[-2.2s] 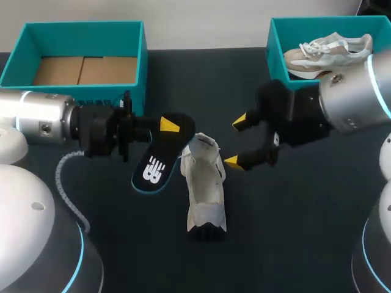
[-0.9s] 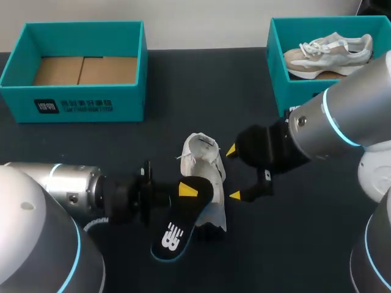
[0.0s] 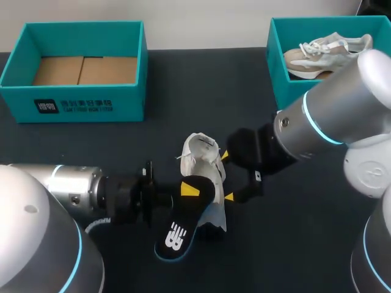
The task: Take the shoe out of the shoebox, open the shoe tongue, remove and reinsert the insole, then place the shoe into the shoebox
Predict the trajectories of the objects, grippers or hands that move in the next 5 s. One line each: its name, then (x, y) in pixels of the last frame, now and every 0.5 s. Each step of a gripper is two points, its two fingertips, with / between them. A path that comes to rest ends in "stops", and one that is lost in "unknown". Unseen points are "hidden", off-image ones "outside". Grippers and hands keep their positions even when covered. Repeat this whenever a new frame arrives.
black insole with white logo: (185, 217) (185, 217) (187, 218) (193, 218) (199, 219) (203, 221) (202, 219) (202, 212) (203, 208) (205, 206) (206, 203)
robot's left gripper: (199, 197)/(198, 199) (199, 197)/(199, 199) (198, 197)/(198, 199) (205, 197)/(205, 199) (214, 202)/(214, 204) (215, 205)/(215, 207) (214, 204)/(214, 206) (210, 197)/(211, 199) (210, 194)/(210, 196) (210, 184)/(211, 197) (209, 183)/(209, 197)
robot's right gripper: (228, 200)/(225, 166) (234, 201)/(233, 167) (236, 204)/(233, 171) stops

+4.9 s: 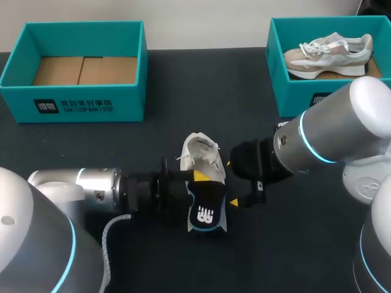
black insole with white logo: (206, 204) (206, 202) (205, 197) (205, 189) (206, 189) (206, 186) (206, 184) stops
robot's left gripper: (210, 183)/(210, 197) (206, 190)/(207, 198) (204, 196)/(204, 198) (203, 190)/(203, 193) (204, 189)/(204, 197) (206, 195)/(206, 197) (205, 191)/(205, 194) (205, 189)/(204, 201) (204, 198)/(203, 199) (203, 194)/(203, 196) (204, 189)/(203, 201)

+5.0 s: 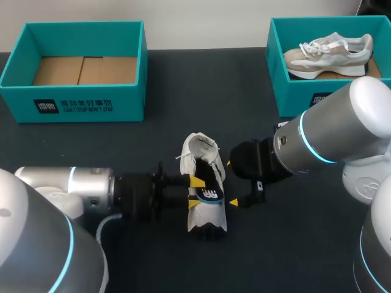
robot's left gripper: (204, 188)/(203, 200) (207, 197)/(207, 198) (204, 196)/(204, 197) (202, 182)/(199, 198) (191, 172)/(184, 197) (189, 157)/(170, 184) (193, 154)/(169, 177) (193, 154)/(169, 178) (198, 152)/(170, 168) (194, 155)/(188, 156) (190, 164)/(190, 165)
robot's right gripper: (233, 203)/(230, 170) (233, 203)/(230, 170) (233, 203)/(230, 170) (233, 203)/(230, 170) (233, 203)/(230, 170) (246, 202)/(243, 169) (262, 186)/(258, 152) (282, 163)/(274, 129) (295, 152)/(286, 116) stops

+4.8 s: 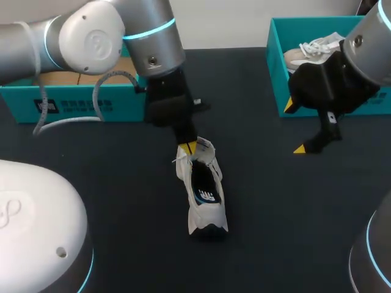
robot's left gripper: (192, 155)/(191, 155) (199, 174)/(198, 174) (203, 193)/(202, 193) (202, 203)/(202, 203) (200, 202)/(200, 202) (202, 213)/(201, 213) (210, 210)/(210, 210) (209, 220)/(208, 220) (207, 199)/(207, 199) (209, 196)/(209, 196) (206, 179)/(196, 181)

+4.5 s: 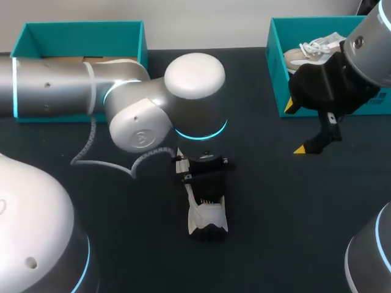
robot's left gripper: (209, 196)/(209, 196) (206, 179)/(196, 181) (217, 176)/(184, 182) (215, 165)/(182, 170) (211, 148)/(179, 153) (206, 152)/(192, 154) (205, 170)/(192, 171) (204, 170)/(194, 172) (203, 175)/(193, 178) (201, 164)/(169, 177) (195, 170)/(166, 190)

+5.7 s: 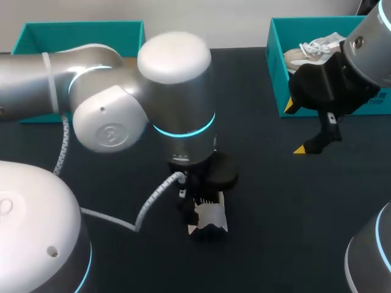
white and beige sneaker: (202, 186) (202, 186) (202, 186) (202, 186) (202, 186) (194, 178) (188, 159) (182, 140) (158, 107) (124, 72) (96, 62)
robot's left gripper: (201, 192)/(195, 225) (201, 198)/(203, 231) (206, 206)/(208, 239) (208, 214)/(210, 243) (209, 230)/(210, 239) (203, 224)/(204, 229) (195, 193)/(195, 199) (182, 173)/(182, 179) (162, 150)/(161, 155) (111, 111)/(109, 115) (79, 99)/(77, 104)

